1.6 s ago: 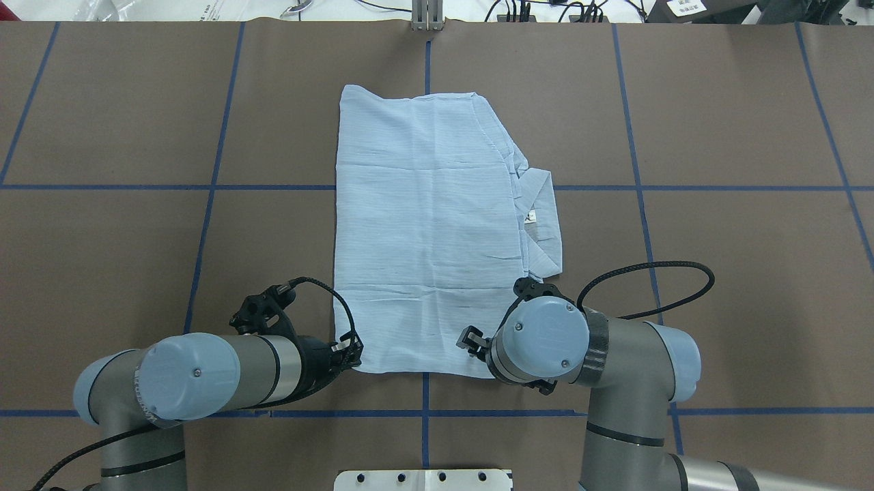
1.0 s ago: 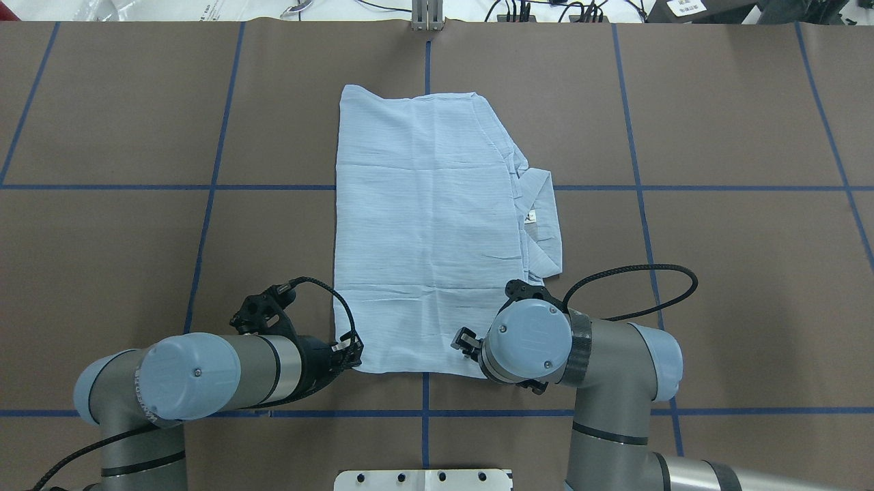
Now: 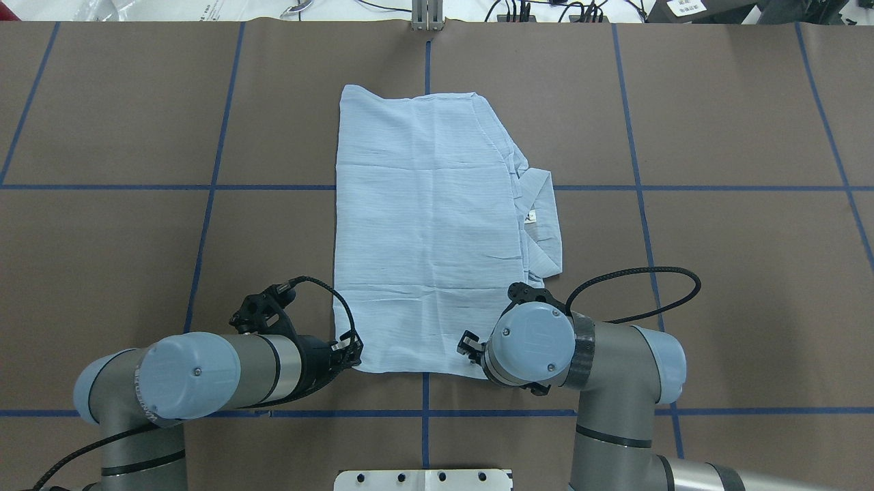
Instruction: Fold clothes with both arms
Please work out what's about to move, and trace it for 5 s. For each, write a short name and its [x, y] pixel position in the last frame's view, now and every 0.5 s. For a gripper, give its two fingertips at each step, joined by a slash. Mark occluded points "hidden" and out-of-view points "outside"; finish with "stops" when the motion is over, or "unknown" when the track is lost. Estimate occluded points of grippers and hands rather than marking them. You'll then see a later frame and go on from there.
light blue shirt: [436, 236] [436, 236] [436, 237] [436, 241] [436, 255] [436, 269] [437, 274] [439, 270] [442, 267] [441, 258] [439, 246]
robot's left gripper: [356, 358]/[356, 358] [355, 356]/[355, 356] [355, 356]/[355, 356] [355, 356]/[356, 356] [356, 358]/[357, 358] [355, 380]/[356, 380] [347, 402]/[348, 401] [342, 394]/[343, 393] [342, 297]/[343, 296] [337, 226]/[338, 226] [341, 182]/[341, 181]
robot's right gripper: [475, 357]/[518, 380] [482, 361]/[509, 376] [486, 363]/[501, 371] [488, 362]/[488, 363] [491, 359]/[492, 360] [494, 375]/[495, 375] [495, 389]/[496, 390] [504, 346]/[505, 346] [501, 275]/[502, 275] [498, 212]/[499, 212] [478, 169]/[479, 170]

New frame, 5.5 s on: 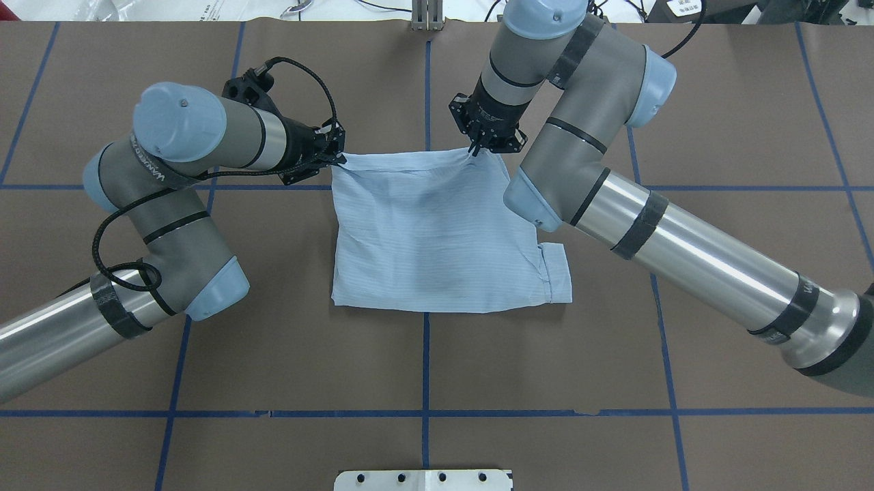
robot's left gripper: [342, 159]/[342, 158] [343, 156]/[345, 154] [314, 159]/[348, 129] [259, 163]/[297, 134] [140, 163]/[183, 147] outside/[14, 166] outside outside outside outside outside
robot's right gripper: [473, 151]/[474, 151] [468, 148]/[470, 150] [456, 108]/[495, 134] [495, 103]/[542, 126] [683, 103]/[734, 107] [840, 141]/outside outside outside outside outside outside

